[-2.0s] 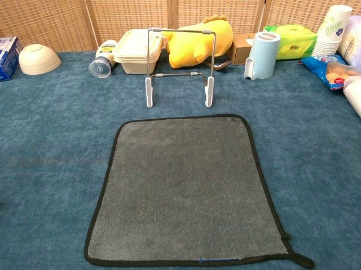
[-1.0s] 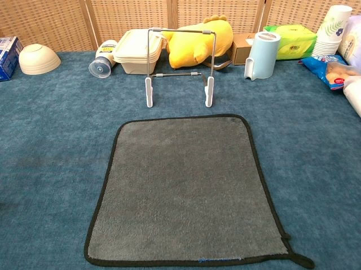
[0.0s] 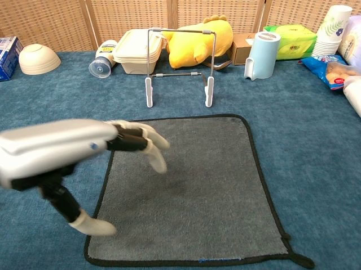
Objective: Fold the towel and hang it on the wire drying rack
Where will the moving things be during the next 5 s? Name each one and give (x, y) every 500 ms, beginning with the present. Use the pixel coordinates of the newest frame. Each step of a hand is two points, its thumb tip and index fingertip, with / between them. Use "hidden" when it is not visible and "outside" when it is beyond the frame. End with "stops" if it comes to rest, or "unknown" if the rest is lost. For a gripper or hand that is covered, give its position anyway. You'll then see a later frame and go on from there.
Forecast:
left robot hand: (114, 231)/(163, 170) (155, 264)/(203, 200) (173, 269)/(215, 207) (183, 268)/(222, 208) (188, 266)/(226, 206) (189, 269)/(227, 211) (188, 264)/(224, 207) (192, 262)/(227, 204) (188, 266)/(227, 211) (189, 265)/(229, 210) (192, 265)/(233, 211)

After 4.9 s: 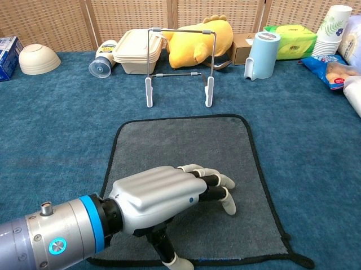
grey and blue towel: (187, 192) (187, 192) (187, 191) (187, 190) (187, 187) (186, 181) (184, 172) (182, 162) (183, 155) (183, 151) (183, 150)
left robot hand: (192, 267)/(232, 213) (194, 258)/(233, 203) (193, 248)/(228, 197) (195, 238)/(216, 204) (194, 223)/(202, 207) (192, 203)/(195, 195) (187, 175)/(189, 168) (183, 148)/(185, 142) (185, 135)/(187, 129) (192, 130)/(194, 124) (191, 129)/(192, 124)

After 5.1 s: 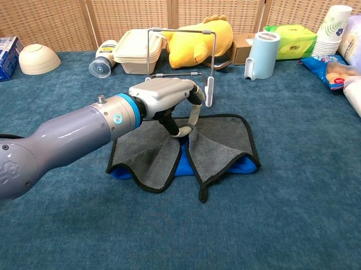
left robot hand: (190, 129)/(192, 124) (187, 132)/(206, 101) (180, 133)/(201, 97) (179, 134)/(202, 89) (181, 134)/(205, 88) (160, 148)/(191, 108) (133, 174)/(171, 132) (125, 181)/(165, 141) (128, 182)/(167, 143) (136, 184)/(172, 147) (143, 183)/(178, 150)

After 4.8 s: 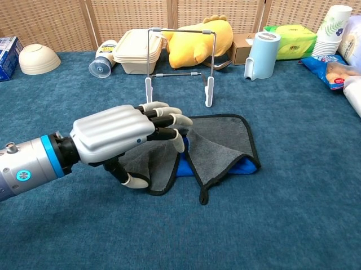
left robot hand: (147, 184)/(182, 151) (137, 181)/(173, 148) (151, 178)/(180, 156) (149, 172)/(165, 160) (146, 161)/(151, 156) (137, 133)/(140, 127) (129, 129)/(131, 124) (123, 123)/(125, 116) (124, 133)/(135, 113) (124, 136)/(145, 105) (129, 137)/(151, 105)

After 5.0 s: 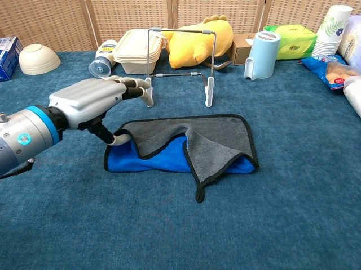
left robot hand: (129, 137)/(151, 105) (118, 139)/(138, 106) (127, 138)/(153, 103) (116, 140)/(142, 105) (127, 148)/(153, 117) (138, 154)/(164, 129) (133, 152)/(158, 130) (134, 152)/(150, 138) (137, 141)/(136, 133) (136, 129)/(129, 123) (130, 124)/(126, 118)

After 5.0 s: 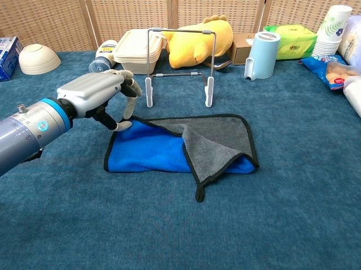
left robot hand: (130, 124)/(126, 118) (123, 126)/(125, 117) (115, 122)/(125, 103) (104, 109)/(120, 82) (13, 116)/(33, 79) outside outside outside outside outside outside
right robot hand: outside outside outside outside outside outside outside (244, 173)/(195, 114) (228, 173)/(178, 122) (226, 175)/(176, 128) (227, 175)/(176, 130)

